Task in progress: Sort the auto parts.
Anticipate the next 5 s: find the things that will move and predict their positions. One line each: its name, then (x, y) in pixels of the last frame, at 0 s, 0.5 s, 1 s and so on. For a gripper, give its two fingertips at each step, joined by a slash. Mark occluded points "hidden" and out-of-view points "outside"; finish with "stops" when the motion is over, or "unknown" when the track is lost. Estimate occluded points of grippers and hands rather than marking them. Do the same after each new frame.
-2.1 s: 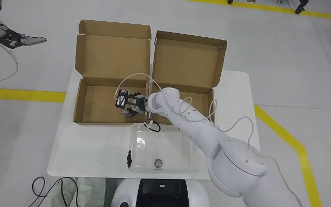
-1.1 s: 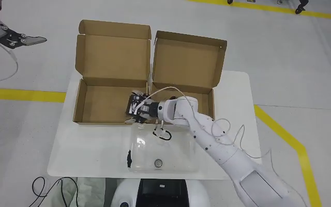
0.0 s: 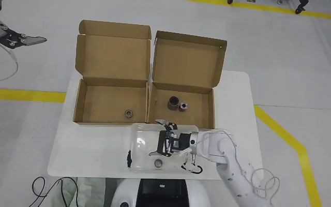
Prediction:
robot's right gripper: (151, 158)/(157, 121) (154, 166)/(156, 128) (159, 169)/(159, 139) (157, 167)/(154, 145) (157, 167)/(155, 149) (159, 167)/(157, 147) (158, 157)/(158, 138) (159, 164)/(157, 145) (158, 166)/(156, 143) (158, 165)/(156, 142) (158, 153)/(161, 131)

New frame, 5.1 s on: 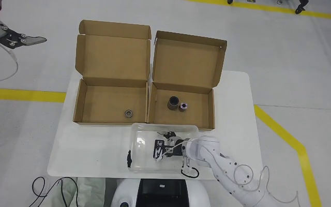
tapered roller bearing: (158, 157) hidden hidden hidden (154, 144) (149, 139) (145, 126) (142, 114) (139, 102) (138, 99) (137, 103)
robot's right gripper: (158, 155)/(160, 132) (157, 162)/(157, 142) (157, 162)/(156, 145) (156, 154)/(156, 150) (152, 150)/(153, 146) (146, 145)/(147, 140) (141, 134)/(142, 129) (139, 121)/(140, 115) (133, 111)/(135, 104) (134, 104)/(136, 97) (135, 107)/(137, 101)

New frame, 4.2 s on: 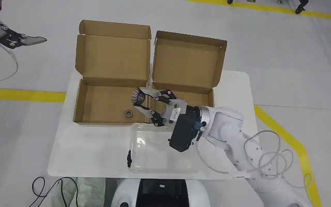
tapered roller bearing: (138, 97) (137, 100) (137, 104) (136, 106) (134, 104) (131, 103) hidden hidden hidden hidden hidden
robot's right gripper: (134, 107)/(136, 99) (135, 104)/(137, 97) (136, 110)/(138, 104) (131, 112)/(132, 107) (129, 110)/(130, 105) (127, 106)/(129, 103) (126, 106)/(127, 102) (122, 111)/(127, 95) (116, 114)/(123, 88) (120, 119)/(128, 87) (147, 122)/(163, 90)

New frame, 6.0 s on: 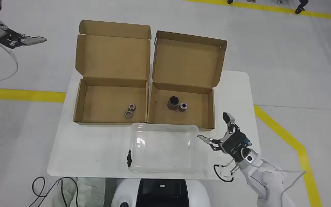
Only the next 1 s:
robot's right gripper: (197, 139)/(223, 113) (213, 144)/(246, 121) (221, 155)/(259, 134)

